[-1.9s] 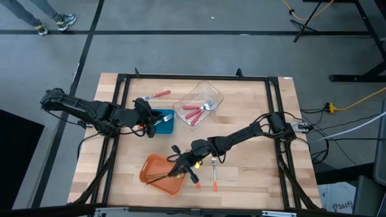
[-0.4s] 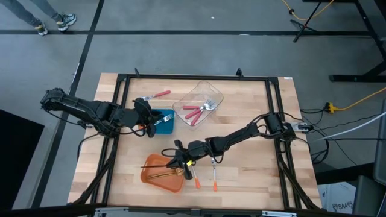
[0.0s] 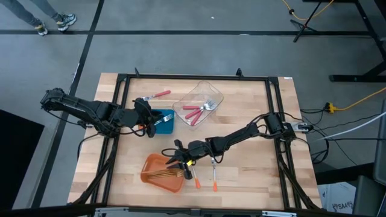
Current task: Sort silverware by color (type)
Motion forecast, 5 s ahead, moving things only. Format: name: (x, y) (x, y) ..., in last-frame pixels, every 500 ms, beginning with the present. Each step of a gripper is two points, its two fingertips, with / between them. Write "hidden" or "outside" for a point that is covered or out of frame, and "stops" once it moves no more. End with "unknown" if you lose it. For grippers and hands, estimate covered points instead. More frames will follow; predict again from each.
robot's right gripper: (167, 167)/(166, 164) (166, 167)/(166, 163) (167, 168)/(166, 164) (191, 156)/(188, 152) (218, 149)/(215, 146) (220, 157)/(216, 154) (220, 158)/(217, 156) (218, 159)/(214, 157) (218, 172)/(215, 170) stops

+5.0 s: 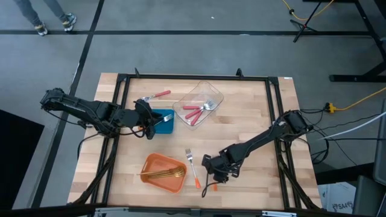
orange-handled fork: (214, 174) (214, 174) (213, 173) (212, 172) (210, 171) (207, 170) (195, 161) (185, 148) (174, 135) (161, 130) (151, 126)
robot's right gripper: (217, 172)/(213, 170) (216, 171)/(214, 170) (215, 171)/(215, 170) (215, 170)/(215, 170) (214, 170)/(214, 170) (208, 167)/(208, 167) (196, 159)/(196, 159) (183, 142)/(183, 142) (175, 130)/(175, 130) (165, 130)/(165, 129) (160, 122)/(160, 122)

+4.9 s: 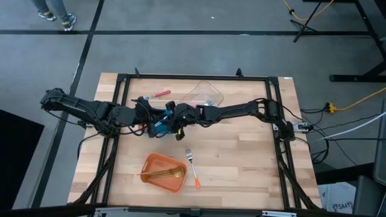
robot's left gripper: (165, 112)/(167, 114) (163, 105)/(165, 108) (159, 97)/(161, 99) (159, 96)/(161, 99) (159, 97)/(161, 99) (159, 97)/(161, 99) (159, 97)/(161, 99) (159, 97)/(161, 99) (159, 97)/(161, 99) (158, 96)/(161, 99) (156, 84)/(158, 87)
robot's right gripper: (161, 122)/(161, 122) (158, 124)/(158, 124) (158, 124)/(158, 124) (160, 118)/(160, 118) (162, 119)/(162, 119) (162, 119)/(162, 119) (162, 120)/(162, 120) (162, 120)/(162, 120) (162, 123)/(162, 118) (165, 122)/(165, 117) (175, 118)/(175, 112)

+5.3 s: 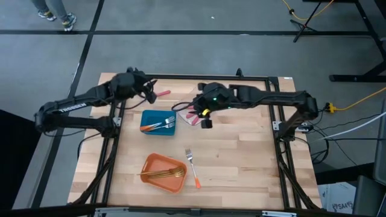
pink-handled fork: (155, 96) (155, 96) (155, 96) (155, 96) (155, 96) (155, 96) (155, 96) (155, 96) (159, 89) (162, 83) (176, 81)
robot's left gripper: (155, 77)/(157, 80) (154, 75)/(156, 78) (157, 83)/(158, 85) (155, 91)/(156, 93) (154, 93)/(155, 95) (154, 93)/(156, 95) (154, 96)/(155, 98) (154, 96)/(155, 99) (154, 97)/(155, 98) (159, 85)/(159, 86) (175, 80)/(176, 81)
robot's right gripper: (189, 112)/(189, 106) (211, 110)/(211, 104) (223, 113)/(224, 108) (220, 117)/(221, 112) (220, 117)/(221, 112) (220, 117)/(221, 112) (220, 117)/(221, 112) (220, 117)/(221, 112) (220, 117)/(221, 112) (220, 117)/(221, 112) (218, 104)/(221, 99)

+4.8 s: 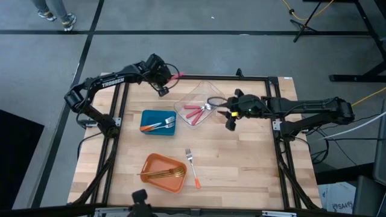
pink-handled fork: (168, 80) (186, 87) (197, 113) (200, 135) (203, 127) (203, 127) (203, 127) (203, 126) (203, 126) (203, 125) (200, 118)
robot's left gripper: (168, 81)/(168, 82) (185, 85)/(185, 86) (198, 113)/(198, 115) (199, 133)/(199, 134) (201, 124)/(201, 125) (201, 121)/(200, 123) (201, 121)/(200, 122) (201, 121)/(200, 122) (201, 121)/(200, 123) (202, 122)/(200, 124) (201, 116)/(200, 118)
robot's right gripper: (218, 112)/(220, 107) (219, 93)/(221, 89) (220, 90)/(222, 86) (216, 99)/(217, 95) (212, 115)/(213, 113) (205, 125)/(207, 123) (205, 133)/(206, 130) (205, 135)/(206, 134) (207, 133)/(207, 133) (207, 132)/(207, 132) (206, 126)/(206, 126)

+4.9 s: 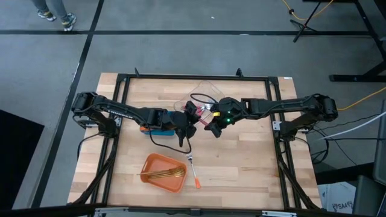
pink-handled fork: (200, 121) (199, 106) (203, 95) (207, 84) (212, 83) (200, 95) (196, 100) (197, 107) (200, 111) (197, 108) (196, 106)
robot's left gripper: (201, 117)/(200, 119) (198, 108)/(197, 110) (195, 103)/(196, 106) (182, 95)/(183, 98) (183, 102)/(184, 104) (194, 103)/(195, 105) (195, 104)/(196, 106) (197, 109)/(197, 112) stops
robot's right gripper: (206, 127)/(206, 127) (208, 118)/(208, 118) (207, 104)/(207, 104) (207, 97)/(207, 97) (213, 96)/(213, 95) (197, 106)/(197, 106) (193, 111)/(193, 111) (195, 117)/(195, 116) (199, 121)/(198, 121) (196, 116)/(196, 116) (196, 115)/(196, 115)

